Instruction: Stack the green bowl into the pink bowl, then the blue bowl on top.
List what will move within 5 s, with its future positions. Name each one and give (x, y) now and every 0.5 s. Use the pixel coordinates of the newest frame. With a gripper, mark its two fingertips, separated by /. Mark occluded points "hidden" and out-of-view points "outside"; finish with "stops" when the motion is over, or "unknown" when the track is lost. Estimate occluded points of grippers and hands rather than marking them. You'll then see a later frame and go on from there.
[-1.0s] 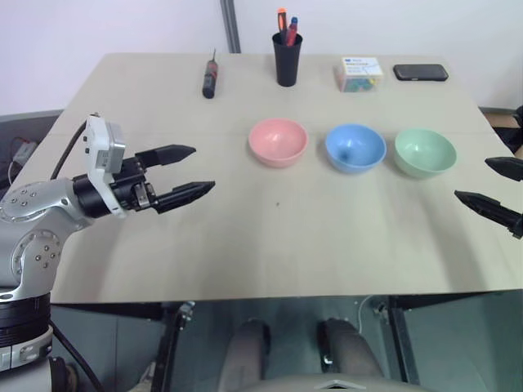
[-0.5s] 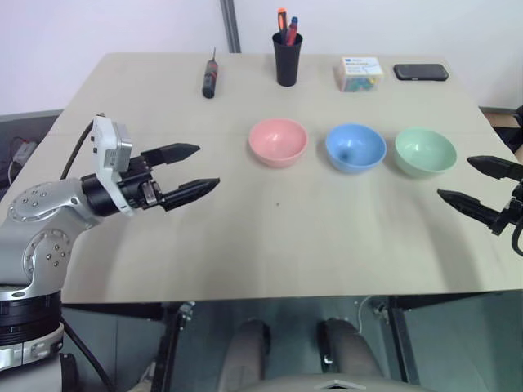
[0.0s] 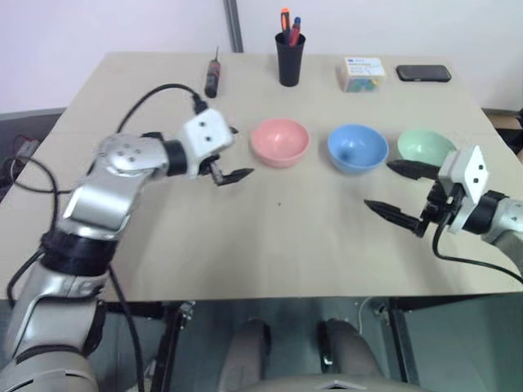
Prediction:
pink bowl: (279, 143) (279, 140) (294, 173) (322, 200) stops
green bowl: (427, 153) (427, 153) (427, 153) (427, 153) (427, 153) (427, 153) (374, 137) (321, 191) (317, 190) stops
blue bowl: (356, 148) (356, 148) (356, 148) (356, 148) (356, 148) (356, 148) (356, 148) (356, 148) (356, 148) (350, 144) (362, 120)
left gripper: (239, 131)/(254, 170) (268, 145)/(271, 167) (285, 182)/(284, 202) (309, 210)/(299, 229) (283, 189)/(286, 220) (257, 167)/(274, 211) (242, 163)/(261, 200) (230, 154)/(249, 189) (235, 156)/(255, 191) (229, 158)/(251, 194) (230, 158)/(253, 193)
right gripper: (387, 164)/(364, 201) (378, 170)/(352, 206) (388, 171)/(360, 206) (391, 170)/(361, 204) (400, 164)/(380, 186) (409, 158)/(400, 168) (367, 160)/(350, 170) (314, 190)/(306, 216) (381, 143)/(369, 171) (352, 153)/(349, 168) (358, 148)/(351, 156)

